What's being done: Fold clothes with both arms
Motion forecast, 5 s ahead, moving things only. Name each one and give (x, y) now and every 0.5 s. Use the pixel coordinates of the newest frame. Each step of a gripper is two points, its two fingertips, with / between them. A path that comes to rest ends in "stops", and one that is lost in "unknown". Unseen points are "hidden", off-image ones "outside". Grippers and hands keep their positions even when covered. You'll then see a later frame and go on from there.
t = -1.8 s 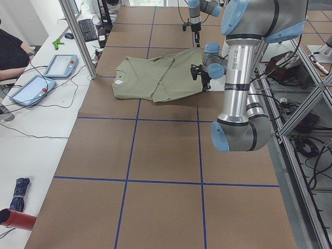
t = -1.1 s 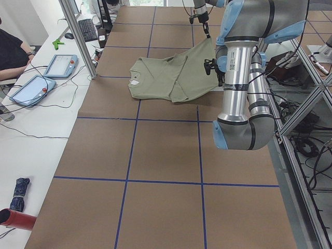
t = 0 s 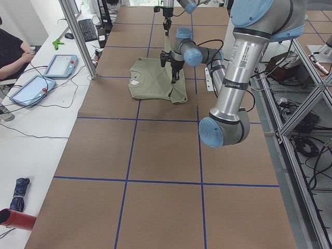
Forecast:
robot's left gripper: (172, 83)/(172, 83) (157, 85)/(157, 85) (145, 92)/(145, 91) (139, 97)/(139, 97) (136, 99)/(136, 99) (136, 100)/(136, 100) (136, 100)/(136, 99) (136, 99)/(136, 99) (136, 98)/(136, 95) (136, 97)/(136, 87) (137, 96)/(137, 86)
robot's right gripper: (166, 36)/(166, 36) (151, 38)/(151, 38) (145, 45)/(146, 44) (145, 48)/(146, 48) (143, 50)/(144, 50) (142, 49)/(142, 49) (141, 49)/(142, 49) (142, 50)/(142, 50) (142, 52)/(145, 50) (149, 52)/(153, 48) (167, 55)/(169, 51)

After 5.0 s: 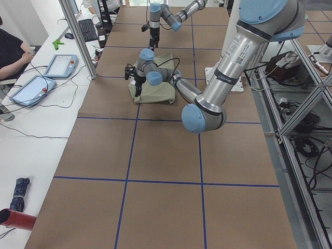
olive green shirt: (153, 79) (153, 79) (153, 79) (153, 78) (164, 72) (177, 65) (182, 62) stops
robot's left gripper: (137, 96)/(137, 86) (138, 96)/(138, 86) (138, 96)/(138, 86) (138, 96)/(138, 86) (138, 94)/(138, 83) (139, 93)/(139, 82) (144, 90)/(145, 80) (165, 87)/(165, 76) (183, 85)/(182, 75) (185, 87)/(184, 77) (185, 87)/(184, 78)
robot's right gripper: (166, 55)/(169, 51) (171, 58)/(173, 54) (172, 58)/(173, 56) (173, 56)/(173, 56) (186, 49)/(186, 49) (208, 46)/(208, 45) (209, 47)/(210, 43) (186, 42)/(189, 38) (174, 36)/(178, 34) stops

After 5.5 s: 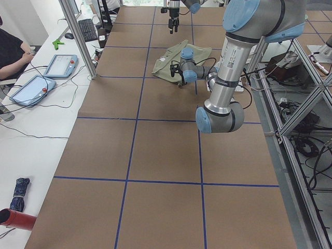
olive green shirt: (182, 62) (179, 64) (174, 66) (165, 69) (156, 72) (150, 74) stops
robot's left gripper: (183, 85)/(183, 82) (178, 84)/(178, 83) (163, 85)/(163, 84) (142, 86)/(142, 85) (126, 83)/(126, 82) (118, 80)/(118, 77) (113, 83)/(115, 73) (118, 90)/(120, 80) (128, 94)/(130, 83) (136, 93)/(138, 81) (138, 93)/(140, 82)
robot's right gripper: (172, 35)/(176, 33) (172, 35)/(176, 33) (171, 34)/(176, 33) (171, 34)/(175, 33) (171, 34)/(175, 33) (171, 34)/(175, 32) (169, 33)/(173, 32) (165, 36)/(169, 34) (162, 43)/(165, 39) (172, 58)/(172, 51) (178, 65)/(177, 58)

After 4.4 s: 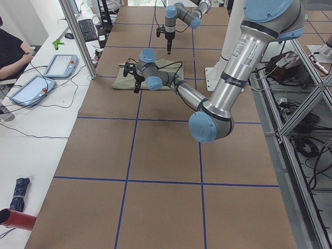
robot's left gripper: (135, 92)/(138, 81) (138, 93)/(140, 82) (138, 94)/(141, 83) (139, 94)/(141, 83) (140, 94)/(142, 83) (141, 93)/(144, 82) (142, 93)/(144, 82) stops
robot's right gripper: (169, 55)/(170, 48) (177, 64)/(177, 57) (178, 69)/(177, 61) (179, 68)/(178, 60) (179, 67)/(178, 59) (179, 62)/(178, 53) (178, 57)/(177, 49) (171, 60)/(169, 52) (169, 64)/(167, 56) (171, 65)/(169, 57) (172, 65)/(170, 57)

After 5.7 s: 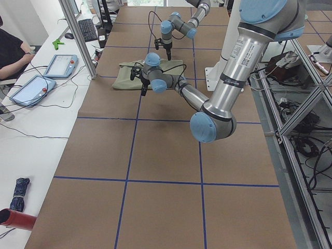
robot's left gripper: (143, 95)/(145, 84) (143, 93)/(145, 82) (141, 90)/(144, 79) (141, 86)/(144, 75) stops
robot's right gripper: (170, 59)/(169, 52) (165, 56)/(164, 48) (157, 62)/(155, 54) (151, 67)/(150, 59) (151, 67)/(149, 59) (150, 64)/(149, 57) (149, 59)/(148, 52) (143, 58)/(142, 50) (137, 61)/(137, 54) (137, 66)/(136, 58) (136, 67)/(134, 59)

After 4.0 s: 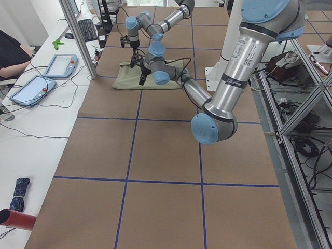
robot's left gripper: (140, 84)/(143, 73) (140, 84)/(143, 73) (140, 84)/(143, 73) (140, 84)/(143, 73) (140, 84)/(143, 73) (141, 83)/(144, 72) (153, 82)/(153, 70) (170, 83)/(167, 73) (183, 84)/(178, 75) (186, 87)/(181, 79) (184, 88)/(179, 81)
robot's right gripper: (138, 61)/(137, 53) (137, 65)/(136, 57) (136, 67)/(134, 59) (133, 65)/(132, 57) (130, 61)/(129, 53) (128, 60)/(127, 52) (136, 56)/(135, 49) (154, 53)/(153, 48) (164, 49)/(163, 44) stops

